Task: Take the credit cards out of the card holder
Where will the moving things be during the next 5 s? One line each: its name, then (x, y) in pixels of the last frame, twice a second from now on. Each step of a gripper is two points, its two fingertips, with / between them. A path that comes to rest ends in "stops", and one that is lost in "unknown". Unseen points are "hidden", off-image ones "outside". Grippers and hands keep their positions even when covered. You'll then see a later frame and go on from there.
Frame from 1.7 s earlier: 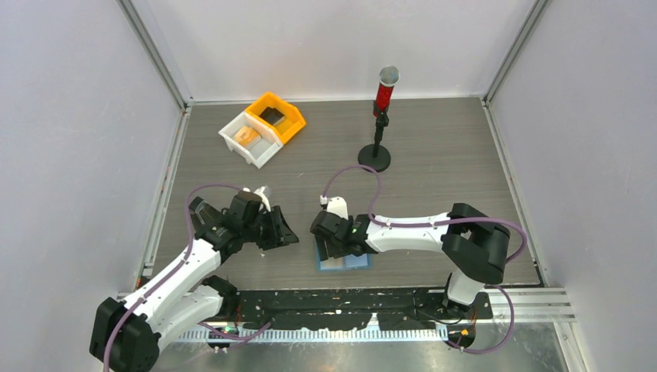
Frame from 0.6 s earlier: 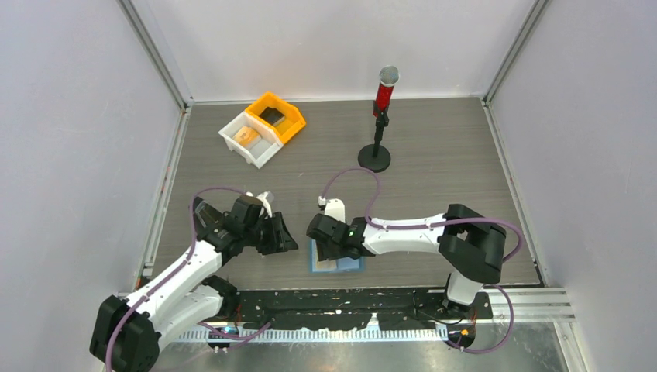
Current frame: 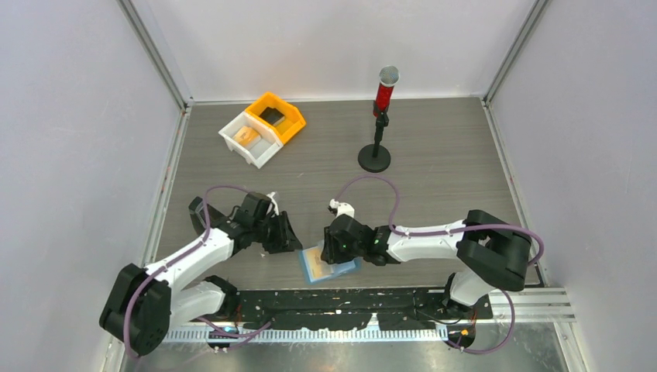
blue card holder: (330, 261) (329, 262) (331, 264) (335, 269) (337, 271) (337, 271) (337, 271) (337, 271) (337, 271) (340, 268) (345, 263)
orange credit card: (317, 264) (317, 265) (320, 267) hidden (330, 271) (330, 271) (330, 271) (330, 271) (330, 271) (335, 267) (341, 263)
robot's left gripper: (294, 248)/(301, 245) (305, 247)/(310, 246) (315, 250)/(318, 249) (322, 245)/(326, 244) (328, 247)/(333, 246) (328, 249)/(332, 248) (330, 249)/(335, 247) (316, 246)/(321, 245) (310, 266)/(315, 265) (315, 267)/(319, 266) (319, 261)/(322, 260)
robot's right gripper: (322, 257)/(329, 255) (324, 256)/(329, 255) (324, 256)/(329, 255) (328, 253)/(336, 251) (331, 244)/(347, 241) (337, 248)/(347, 245) (329, 260)/(335, 258) (336, 266)/(341, 264) (333, 267)/(337, 266) (338, 266)/(339, 266) (345, 258)/(345, 258)

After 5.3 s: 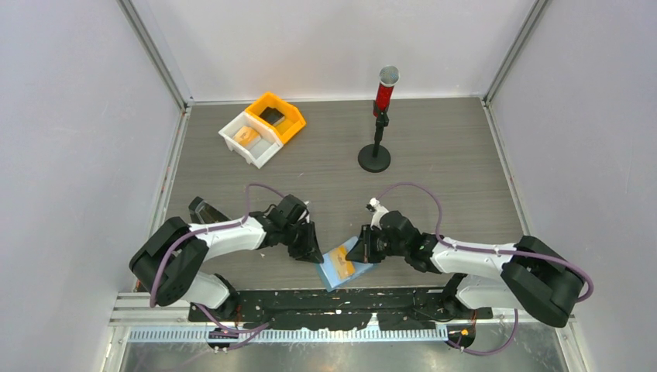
orange credit card: (343, 262) (349, 252) (353, 233) (352, 217) (348, 222) (345, 228) (340, 234) (342, 236) (340, 251) (341, 254) (340, 242)
robot's left gripper: (319, 259)/(322, 259) (323, 243)/(330, 242) (325, 235)/(336, 232) (339, 225)/(347, 222) (342, 228)/(342, 228) (336, 236)/(336, 236) (334, 229)/(338, 227) (335, 231)/(335, 231) (335, 247)/(335, 247) (336, 249)/(336, 249) (326, 228)/(332, 228)
robot's right gripper: (347, 256)/(348, 256) (358, 248)/(359, 248) (357, 225)/(358, 226) (361, 215)/(361, 215) (358, 218)/(358, 218) (352, 227)/(352, 227) (349, 228)/(349, 228) (348, 234)/(350, 234) (348, 244)/(351, 237) (346, 241)/(346, 240) (346, 227)/(346, 227)

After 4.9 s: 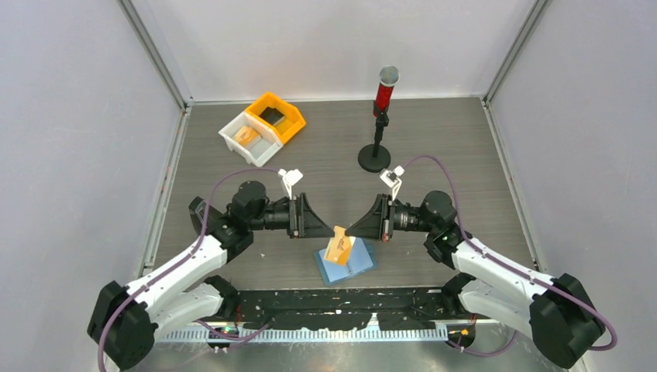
orange credit card: (340, 246) (341, 210) (346, 206) (351, 208) (340, 192) (298, 163) (264, 141) (248, 136) stops
robot's left gripper: (329, 232)/(334, 232) (322, 220)/(326, 220) (331, 215)/(335, 213) (339, 211)/(339, 210) (333, 201)/(333, 201) (283, 154)/(283, 153) (256, 141)/(256, 141) (235, 132)/(235, 132) (234, 131)/(234, 131) (236, 126)/(236, 126) (239, 131)/(239, 130)
robot's right gripper: (346, 231)/(346, 231) (354, 198)/(354, 198) (361, 196)/(361, 196) (364, 202)/(364, 202) (365, 209)/(367, 214) (358, 221)/(365, 221) (352, 226)/(362, 225) (352, 226)/(364, 224) (350, 224)/(364, 223) (349, 219)/(363, 218) (344, 215)/(360, 214)

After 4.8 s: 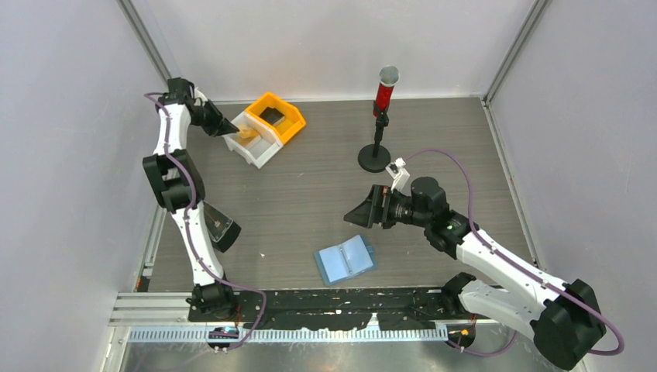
blue card holder: (345, 260) (345, 260) (345, 260) (345, 260) (345, 260) (345, 260) (345, 260) (343, 262) (342, 262) (368, 243) (385, 234)
robot's left gripper: (238, 130)/(238, 129) (239, 132)/(239, 131) (234, 130)/(237, 126) (231, 125)/(235, 120) (268, 146)/(275, 141) (257, 198)/(279, 190) (252, 215)/(276, 207) stops
robot's right gripper: (345, 217)/(361, 216) (343, 214)/(359, 213) (344, 213)/(361, 212) (344, 216)/(362, 216) (335, 236)/(355, 232) (320, 261)/(343, 252) (321, 263)/(345, 253) (326, 262)/(341, 255) (330, 258)/(338, 254) (360, 231)/(369, 230) (371, 225)/(394, 223)

